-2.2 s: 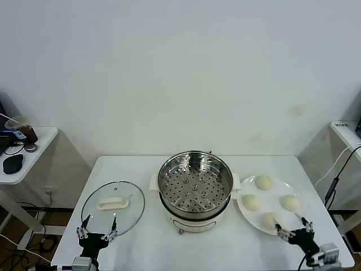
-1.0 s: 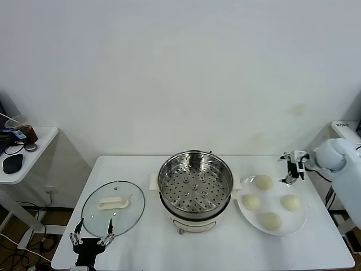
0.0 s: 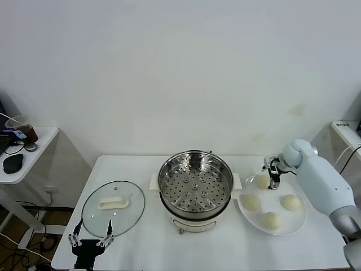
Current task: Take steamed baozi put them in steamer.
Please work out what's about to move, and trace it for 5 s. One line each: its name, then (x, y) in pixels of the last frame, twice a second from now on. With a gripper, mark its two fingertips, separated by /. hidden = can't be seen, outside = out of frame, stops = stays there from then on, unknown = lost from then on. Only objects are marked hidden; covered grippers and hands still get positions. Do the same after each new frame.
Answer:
white baozi: (263, 182) (263, 182) (263, 182) (263, 181) (254, 162) (222, 158) (189, 153) (190, 165) (190, 169) stops
robot's left gripper: (82, 219)/(110, 220) (83, 220)/(110, 220) (84, 220)/(111, 221) (84, 220)/(111, 221) (85, 216)/(112, 217) (86, 212)/(113, 213) (83, 210)/(112, 210) (83, 210)/(112, 210) (84, 210)/(112, 210) (85, 211)/(114, 210) (87, 209)/(116, 209)
robot's right gripper: (262, 172)/(266, 189) (263, 174)/(267, 191) (263, 175)/(267, 191) (265, 174)/(267, 185) (247, 151)/(251, 162) (201, 133)/(212, 143) (183, 154)/(197, 157) (184, 166)/(197, 167) (184, 168)/(200, 170) (181, 157)/(201, 164) (213, 131)/(225, 149)

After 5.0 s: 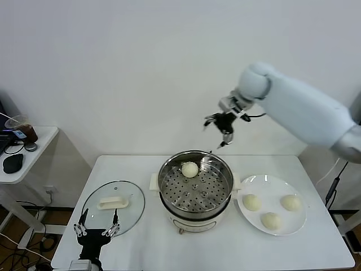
white baozi: (251, 202) (251, 202) (251, 202) (251, 202) (251, 202) (252, 198) (253, 187) (240, 175) (206, 162) (188, 174) (173, 184)
robot's left gripper: (87, 209)/(116, 209) (86, 210)/(114, 211) (86, 213)/(114, 213) (86, 214)/(113, 214) (86, 215)/(113, 216) (87, 216)/(113, 216) (88, 213)/(114, 213) (87, 209)/(114, 209) stops
robot's right gripper: (213, 131)/(225, 149) (255, 165)/(261, 185) (260, 185)/(264, 205) (252, 190)/(256, 209) (250, 193)/(254, 211) (251, 195)/(254, 211) (256, 191)/(258, 200) (243, 160)/(246, 170) (203, 160)/(205, 170) (179, 176)/(181, 185) (173, 178)/(175, 191)

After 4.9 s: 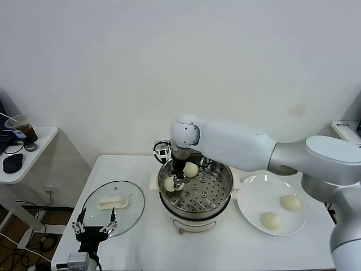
white baozi: (271, 221) (271, 221) (271, 221) (271, 221) (271, 221) (271, 221) (271, 221) (272, 220) (268, 206) (246, 180) (204, 162)
robot's left gripper: (86, 208)/(113, 208) (85, 208)/(113, 208) (86, 207)/(114, 207) (89, 211)/(116, 211) (89, 214)/(116, 214) (89, 215)/(115, 215) (90, 216)/(116, 215) (91, 216)/(117, 216) (94, 213)/(119, 213) (90, 212)/(116, 212) (87, 209)/(114, 209)
robot's right gripper: (173, 179)/(175, 190) (175, 170)/(179, 190) (222, 149)/(227, 169) (279, 189)/(286, 211) (283, 208)/(292, 230) (272, 209)/(280, 230) (267, 210)/(275, 229) (267, 213)/(274, 230) (270, 206)/(274, 219) (242, 158)/(247, 170) (197, 160)/(210, 169)

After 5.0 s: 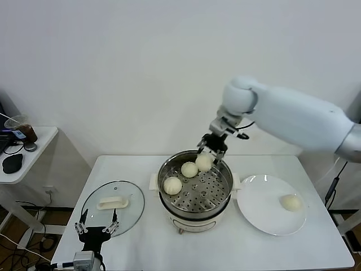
white baozi: (204, 162) (194, 186) (193, 201) stops
robot's left gripper: (87, 209)/(114, 209) (87, 209)/(114, 208) (89, 208)/(115, 207) (88, 207)/(115, 207) (90, 205)/(117, 204) (90, 210)/(117, 210) (89, 215)/(116, 215) stops
robot's right gripper: (197, 160)/(210, 169) (187, 187)/(202, 189) (186, 204)/(201, 202) (182, 194)/(206, 194) (220, 151)/(238, 168) (275, 172)/(284, 192) (295, 189)/(302, 209) (289, 191)/(295, 210) (288, 193)/(295, 211) (287, 195)/(294, 213) (288, 197)/(292, 209)

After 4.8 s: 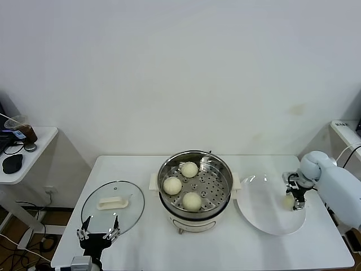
white baozi: (290, 203) (292, 195) (256, 161) (227, 169) (204, 176) (208, 183) stops
robot's left gripper: (90, 216)/(116, 216) (91, 213)/(118, 213) (93, 208)/(119, 209) (92, 207)/(118, 207) (91, 207)/(117, 207) (92, 207)/(118, 207) (92, 208)/(118, 208) (88, 208)/(115, 208) (92, 207)/(119, 207) (84, 198)/(111, 201) (105, 188)/(115, 201)
robot's right gripper: (287, 196)/(292, 211) (289, 192)/(292, 202) (252, 158)/(254, 168) (210, 157)/(213, 168) (203, 175)/(206, 185) (207, 180)/(211, 191) (210, 170)/(215, 189) (217, 143)/(216, 164) (258, 115)/(243, 130) (301, 142)/(280, 144) (314, 182)/(292, 178)

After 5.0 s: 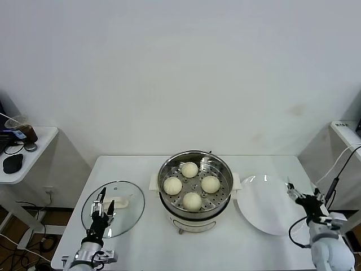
glass lid with cream handle: (113, 209) (113, 209) (113, 209) (113, 209) (113, 209) (111, 207) (104, 201) (98, 195) (105, 186) (146, 182) (188, 178)
robot's left gripper: (105, 188)/(115, 201) (109, 192)/(111, 204) (107, 190)/(107, 203) (107, 186)/(107, 199) (107, 182)/(109, 195) (106, 182)/(109, 193) (101, 187)/(102, 190) (90, 176)/(91, 177) (87, 165)/(88, 167) (131, 158)/(132, 161) (178, 153)/(179, 155)
robot's right gripper: (314, 182)/(292, 178) (317, 197)/(296, 190) (319, 204)/(297, 197) (319, 208)/(297, 201) (320, 210)/(298, 203) (319, 211)/(297, 204) (317, 210)/(294, 203) (315, 210)/(293, 203) (317, 209)/(294, 203) stops

